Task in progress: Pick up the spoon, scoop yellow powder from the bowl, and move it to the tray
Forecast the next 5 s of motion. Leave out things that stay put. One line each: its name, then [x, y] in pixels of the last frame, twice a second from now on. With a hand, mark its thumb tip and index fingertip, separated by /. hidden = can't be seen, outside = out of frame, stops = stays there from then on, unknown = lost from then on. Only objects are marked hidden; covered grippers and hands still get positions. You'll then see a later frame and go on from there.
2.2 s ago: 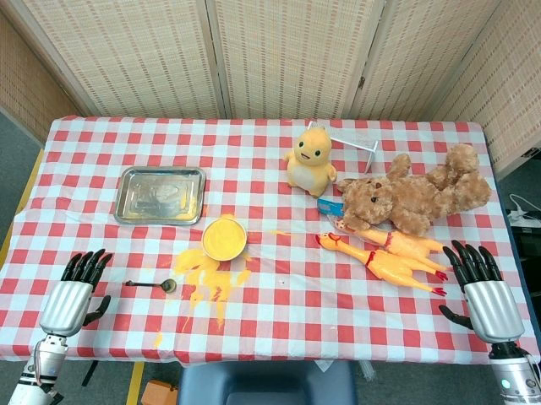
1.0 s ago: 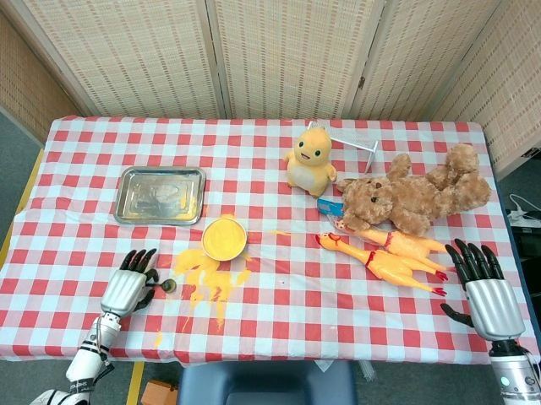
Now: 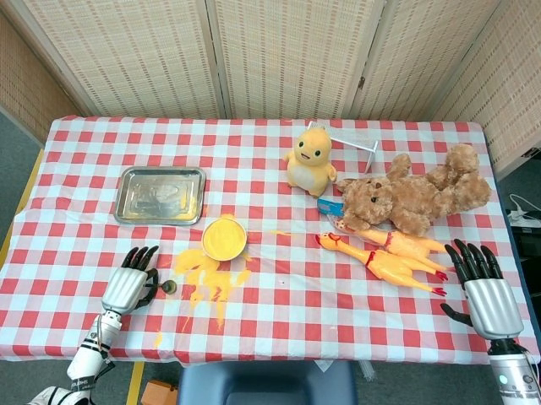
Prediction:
small metal spoon: [155, 285] [155, 285] [154, 286] [156, 276] [165, 257] [201, 240] [216, 240] [220, 240] [220, 240] [220, 242] [219, 248]
left robot hand: [156, 286]/[156, 281] [155, 287]/[156, 280] [154, 287]/[155, 281] [156, 277]/[156, 271] [165, 257]/[165, 252] [200, 240]/[201, 234] [216, 240]/[220, 231] [214, 238]/[221, 226] [202, 233]/[208, 224] [194, 237]/[199, 232] [194, 251]/[199, 246]
right robot hand: [441, 304]/[445, 245] [441, 304]/[446, 245] [441, 305]/[446, 246] [441, 305]/[446, 246] [442, 305]/[447, 246] [444, 303]/[449, 244] [446, 302]/[453, 242] [447, 302]/[455, 242] stops

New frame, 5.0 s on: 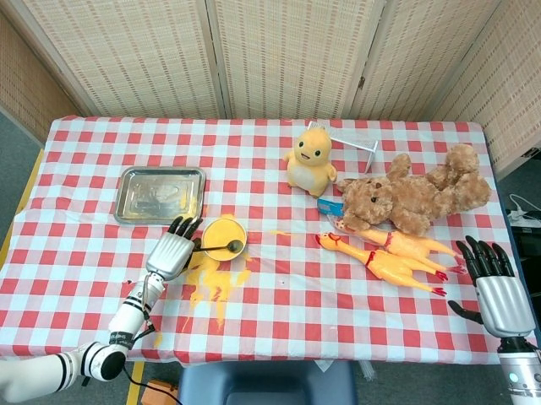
left robot hand: [194, 251]/[199, 246] [199, 265]/[204, 260] [209, 270]/[216, 265] [213, 272]/[222, 261] [208, 279]/[216, 263] [211, 285]/[218, 270] [228, 284]/[234, 273] [228, 280]/[231, 273] stops

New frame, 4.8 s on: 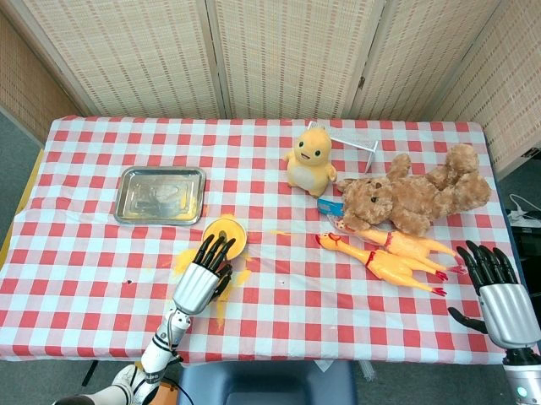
small metal spoon: [225, 251] [224, 252] [223, 252] [222, 253] [219, 254] [216, 254] [214, 253] [211, 255] [209, 251] [213, 250] [220, 256]
left robot hand: [229, 276]/[231, 271] [228, 276]/[230, 271] [226, 275]/[228, 270] [222, 273]/[224, 267] [217, 272]/[218, 265] [212, 269]/[214, 263] [209, 267]/[211, 262] [206, 265]/[207, 259] [207, 256]/[208, 251] [210, 255]/[210, 249] [218, 258]/[220, 251]

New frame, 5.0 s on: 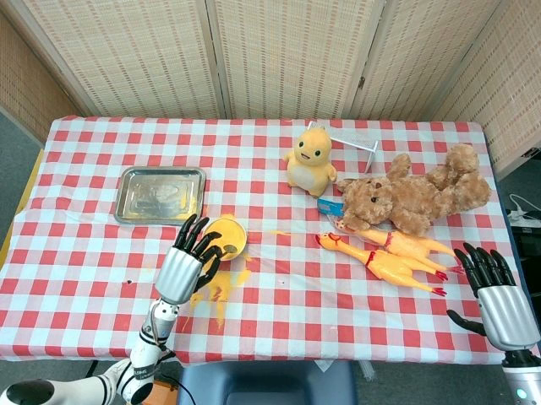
small metal spoon: [220, 256] [211, 251] [210, 236] [215, 237] [213, 251] [215, 241] [217, 231] [216, 230] [214, 230] [216, 239] [214, 243]
left robot hand: [218, 258]/[220, 251] [211, 251]/[213, 246] [205, 235]/[206, 230] [208, 237]/[210, 231] [210, 251]/[211, 245] [205, 238]/[207, 232] [204, 229]/[206, 223] [204, 229]/[205, 223] [204, 232]/[205, 226] [202, 242]/[204, 237] [201, 241]/[202, 235]

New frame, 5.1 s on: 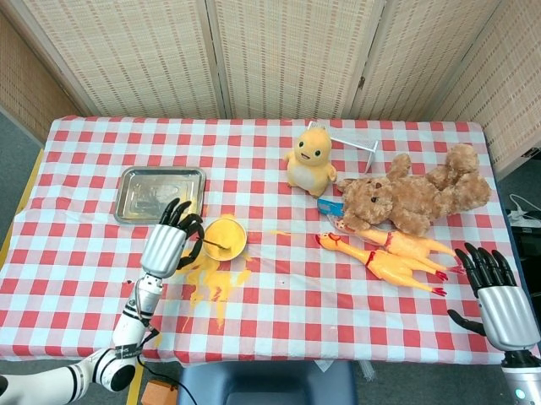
small metal spoon: [214, 244] [213, 228] [214, 235] [213, 246] [220, 251] [216, 246] [212, 235] [211, 229] [211, 236] [206, 224] [163, 188]
left robot hand: [200, 240]/[202, 235] [199, 226]/[201, 221] [201, 232]/[203, 227] [202, 243]/[204, 238] [205, 249]/[206, 244] [200, 242]/[201, 237] [192, 229]/[193, 224] [191, 224]/[192, 219] [187, 229]/[189, 224] [181, 217]/[182, 212] [141, 184]/[141, 179]

